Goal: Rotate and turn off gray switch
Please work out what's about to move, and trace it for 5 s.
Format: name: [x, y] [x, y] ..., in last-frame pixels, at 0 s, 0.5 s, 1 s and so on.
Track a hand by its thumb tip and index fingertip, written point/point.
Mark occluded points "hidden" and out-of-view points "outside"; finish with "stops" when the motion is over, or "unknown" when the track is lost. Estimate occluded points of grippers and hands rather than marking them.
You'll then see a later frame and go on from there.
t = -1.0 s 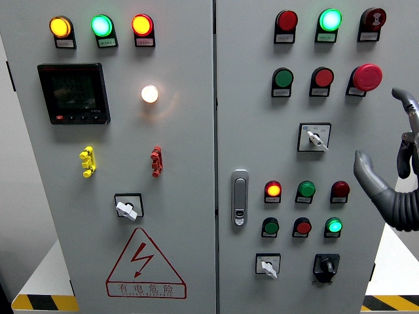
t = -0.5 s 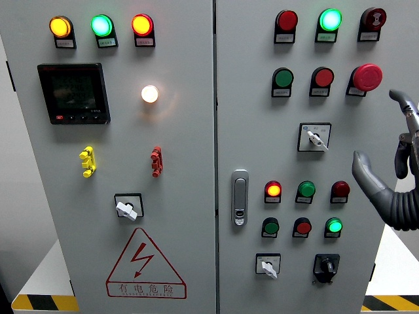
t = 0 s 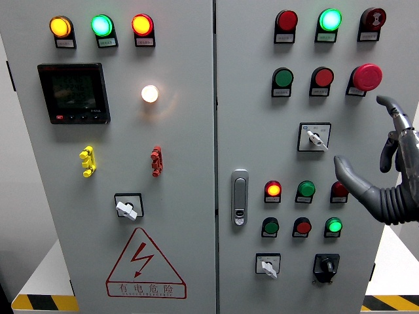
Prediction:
gray robot hand: [337, 158]/[378, 99] [327, 158]/[362, 122] [316, 154]/[347, 137] [310, 156]/[340, 143] [299, 156]/[329, 143] [295, 154]/[325, 143] [294, 153]/[325, 144] [294, 151]/[325, 145] [295, 148]/[325, 145] [304, 140]/[324, 145] [306, 137]/[324, 145]

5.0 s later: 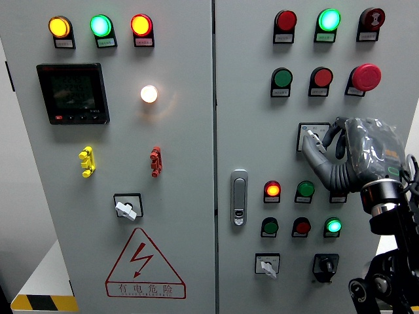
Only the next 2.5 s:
gray robot hand: [306, 137]/[324, 145] [309, 135]/[323, 147] [316, 133]/[325, 148] [330, 135]/[333, 144] [347, 147]/[349, 141] [356, 165]/[370, 131]

